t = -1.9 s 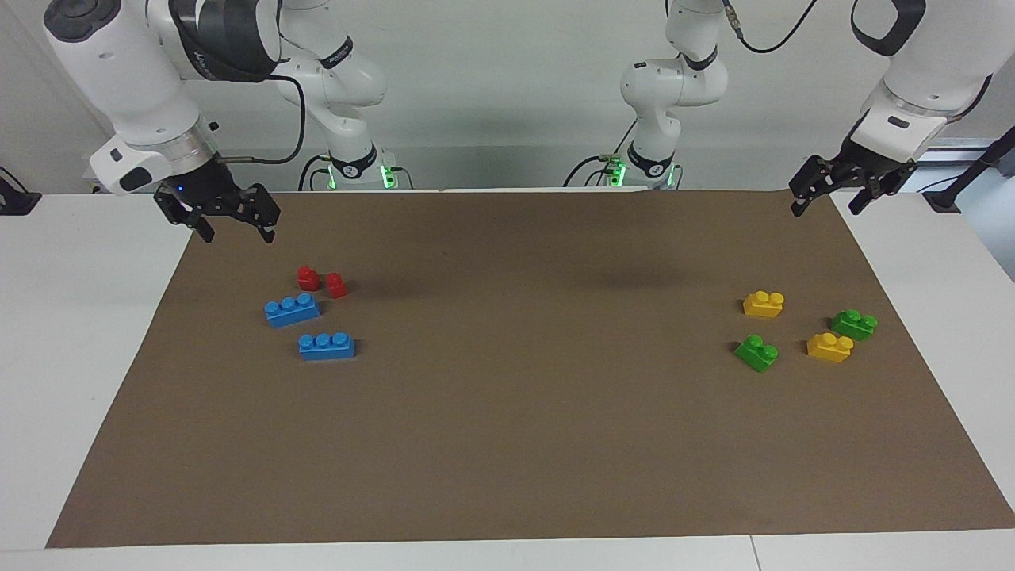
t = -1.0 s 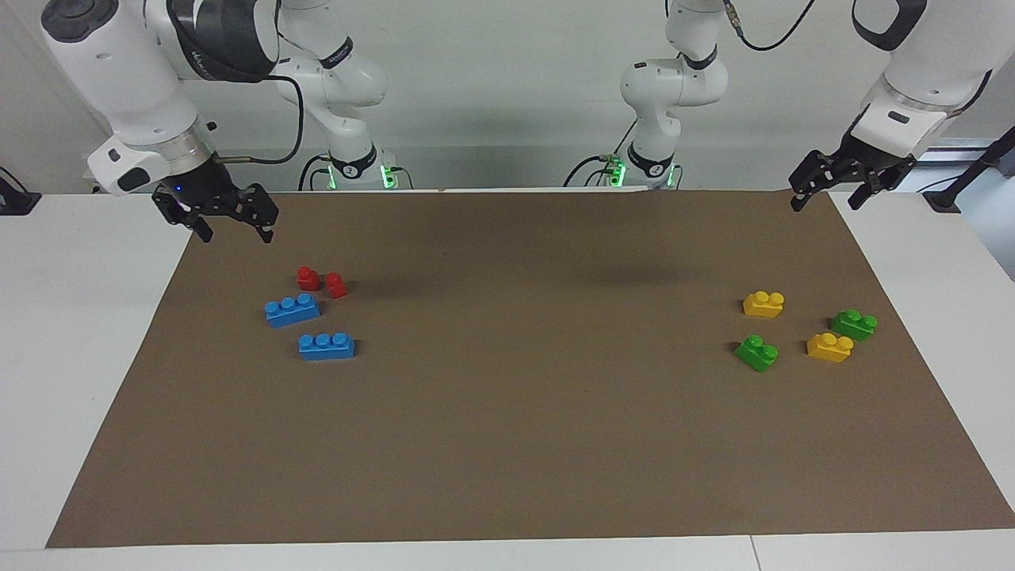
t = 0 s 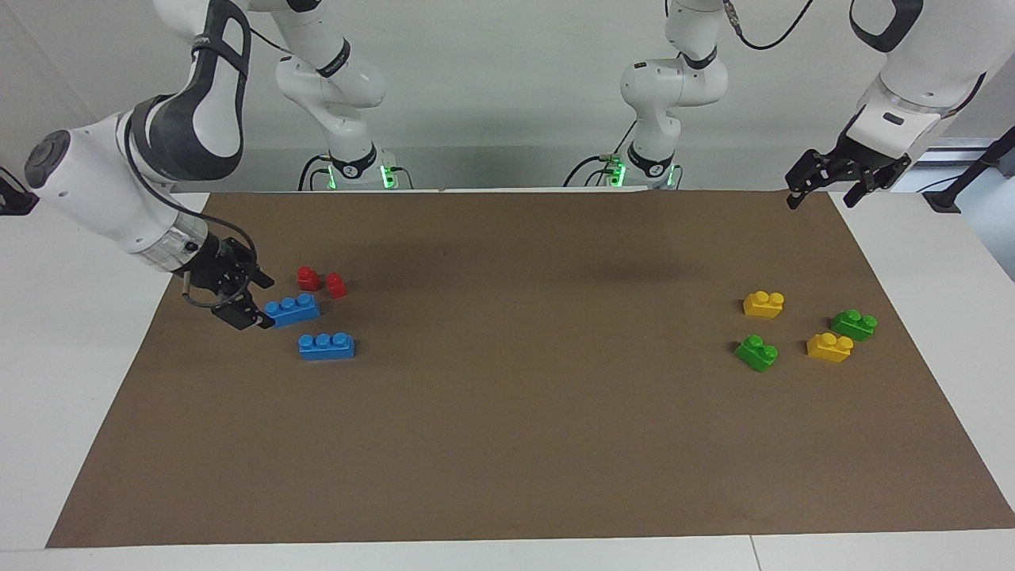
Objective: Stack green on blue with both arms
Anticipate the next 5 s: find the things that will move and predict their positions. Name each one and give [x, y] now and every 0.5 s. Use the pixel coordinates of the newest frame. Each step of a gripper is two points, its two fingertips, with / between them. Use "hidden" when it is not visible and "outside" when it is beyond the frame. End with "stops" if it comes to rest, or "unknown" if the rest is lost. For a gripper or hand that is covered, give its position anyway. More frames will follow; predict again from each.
blue toy brick: [327, 346] [327, 346] [327, 346] [327, 346] [328, 351] [332, 346] [426, 331] [517, 318] [531, 314] stops
green toy brick: [756, 352] [756, 352] [756, 352] [756, 352] [756, 352] [756, 352] [756, 352] [755, 352] [749, 348] [714, 320] [637, 293]
robot's left gripper: [796, 203]/[849, 201] [787, 217]/[831, 207] [776, 246]/[808, 227] [772, 285]/[794, 259] [771, 325]/[787, 295] [773, 358]/[780, 325] [769, 376]/[775, 343] [767, 371]/[770, 355] [766, 368]/[768, 355] [731, 331]/[731, 318] [653, 301]/[650, 286]
robot's right gripper: [271, 288]/[271, 324] [294, 302]/[287, 346] [301, 322]/[293, 365] [312, 329]/[304, 369] [317, 348]/[313, 369] [317, 349]/[315, 363] [405, 331]/[406, 347] [502, 319]/[503, 334] [515, 313]/[517, 326] stops

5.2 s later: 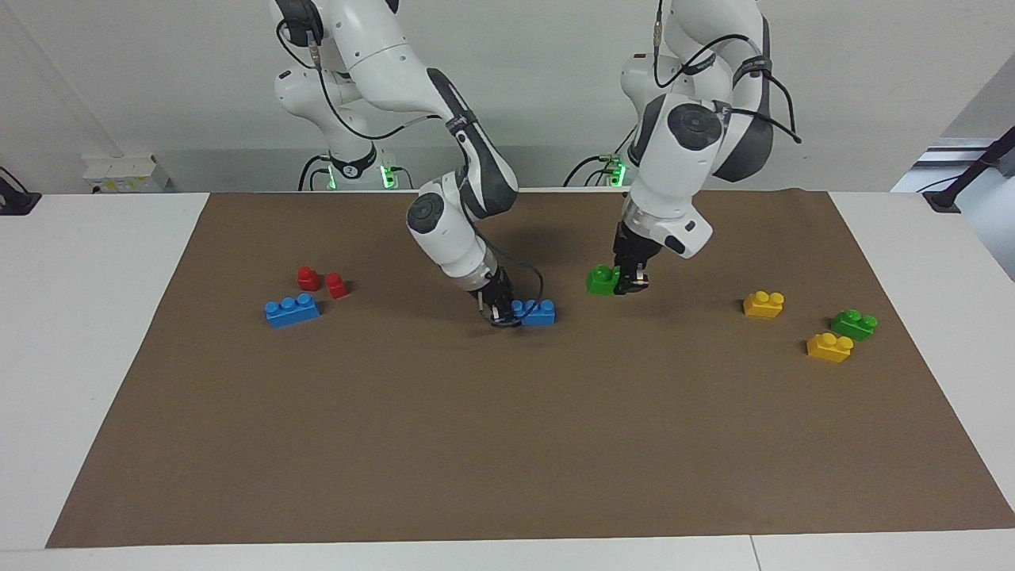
green toy brick: [604, 281] [576, 281] [562, 292] [544, 295] [538, 298] stops
robot's left gripper: [620, 293]/[616, 279] [594, 289]/[586, 276] [576, 299]/[566, 288] [561, 304]/[554, 292] [557, 308]/[552, 296] [550, 306]/[546, 294] [551, 311]/[548, 299] [553, 317]/[548, 291] [593, 306]/[585, 271] [679, 276]/[673, 239] [766, 247]/[780, 216]
robot's right gripper: [517, 312]/[518, 325] [517, 312]/[517, 325] [517, 312]/[517, 325] [517, 312]/[517, 325] [517, 312]/[517, 325] [516, 312]/[516, 325] [515, 312]/[516, 325] [511, 312]/[511, 330] [486, 309]/[484, 347] [374, 299]/[390, 330] [252, 261]/[296, 273]

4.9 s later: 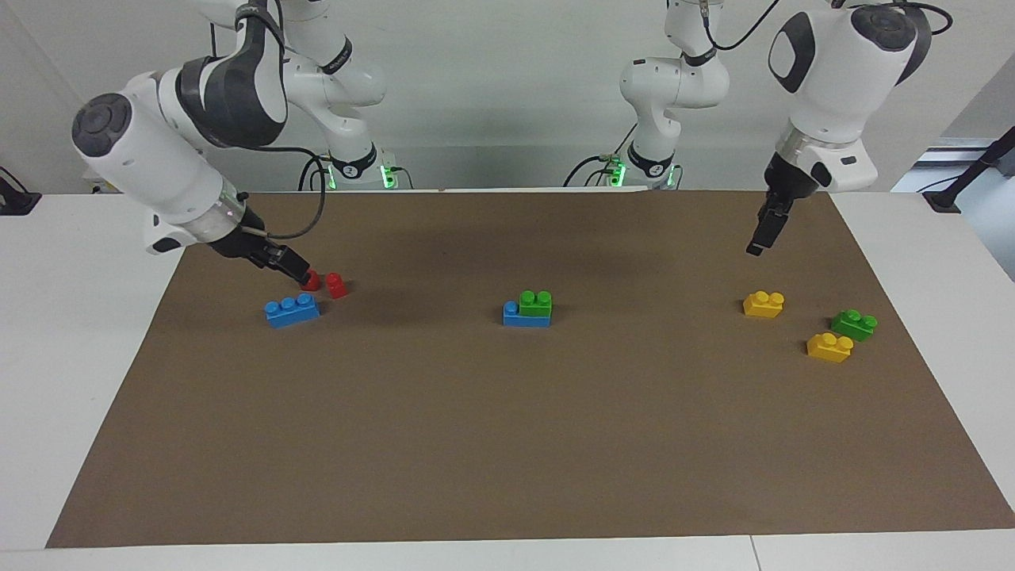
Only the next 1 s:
robot's left gripper: [758, 250]/[767, 217] [792, 220]/[833, 205] [796, 201]/[845, 194]
robot's right gripper: [264, 264]/[304, 279] [201, 230]/[258, 229] [198, 229]/[256, 229]

